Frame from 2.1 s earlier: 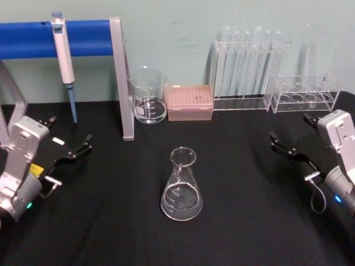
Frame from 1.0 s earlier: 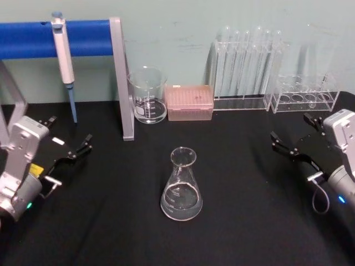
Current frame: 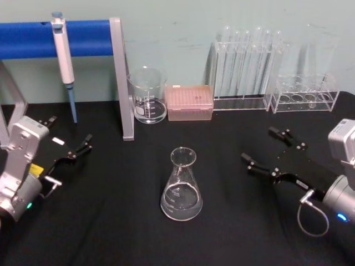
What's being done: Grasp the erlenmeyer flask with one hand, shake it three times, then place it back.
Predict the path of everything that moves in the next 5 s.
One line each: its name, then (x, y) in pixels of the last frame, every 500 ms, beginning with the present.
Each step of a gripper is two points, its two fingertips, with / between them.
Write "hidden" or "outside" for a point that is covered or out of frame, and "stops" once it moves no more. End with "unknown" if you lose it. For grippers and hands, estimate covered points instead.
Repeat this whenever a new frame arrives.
robot's right gripper: (246, 157)/(273, 132) (223, 170)/(245, 140) (205, 177)/(223, 146) (194, 179)/(209, 148) (183, 177)/(197, 147) (178, 174)/(191, 145) (175, 177)/(187, 147) (175, 177)/(187, 147) (175, 176)/(188, 147) (177, 171)/(185, 151) (178, 168)/(184, 154)

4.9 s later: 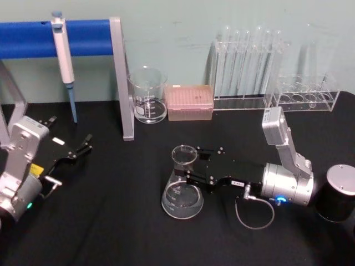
glass erlenmeyer flask: (183, 185) (183, 185) (185, 169) (191, 142) (193, 130) (189, 132) (172, 144) (157, 156) (199, 131) (251, 114) (233, 121)
robot's right gripper: (178, 168)/(184, 154) (178, 168)/(184, 154) (179, 160)/(185, 146) (190, 121)/(199, 107) (208, 101)/(218, 90) (207, 103)/(217, 92) (168, 126)/(176, 112) (150, 141)/(157, 125) (205, 107)/(216, 95) (263, 92)/(277, 83) (238, 99)/(250, 88)

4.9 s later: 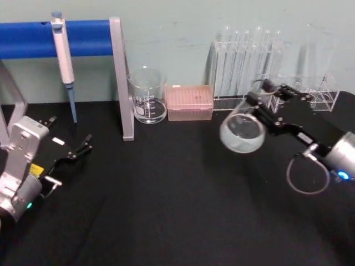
glass erlenmeyer flask: (248, 116) (174, 142) (146, 156) (183, 131) (235, 113) (265, 106) (222, 113) (185, 129) (176, 136) (176, 143) (179, 156)
robot's right gripper: (252, 96)/(264, 86) (171, 123)/(180, 109) (139, 141)/(147, 124) (182, 110)/(191, 96) (253, 88)/(266, 78) (272, 85)/(286, 76) (227, 92)/(238, 81) (183, 109)/(192, 97) (176, 114)/(185, 102) (175, 121)/(184, 108) (177, 136)/(185, 124)

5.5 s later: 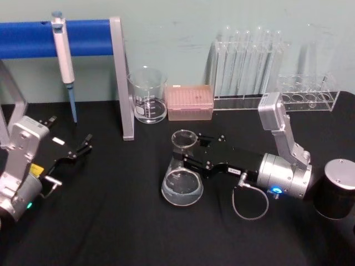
robot's right gripper: (178, 151)/(185, 139) (179, 156)/(186, 144) (178, 155)/(186, 144) (178, 155)/(186, 144) (178, 156)/(186, 143) (174, 162)/(189, 138) (174, 163)/(190, 137) (174, 164)/(190, 138) (187, 166)/(204, 140) (212, 161)/(232, 137) (221, 139)/(245, 118)

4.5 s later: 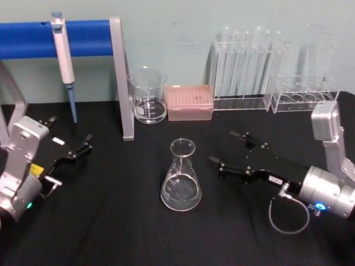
robot's right gripper: (212, 161)/(232, 137) (221, 139)/(245, 118) (227, 130)/(255, 114) (234, 132)/(263, 120) stops

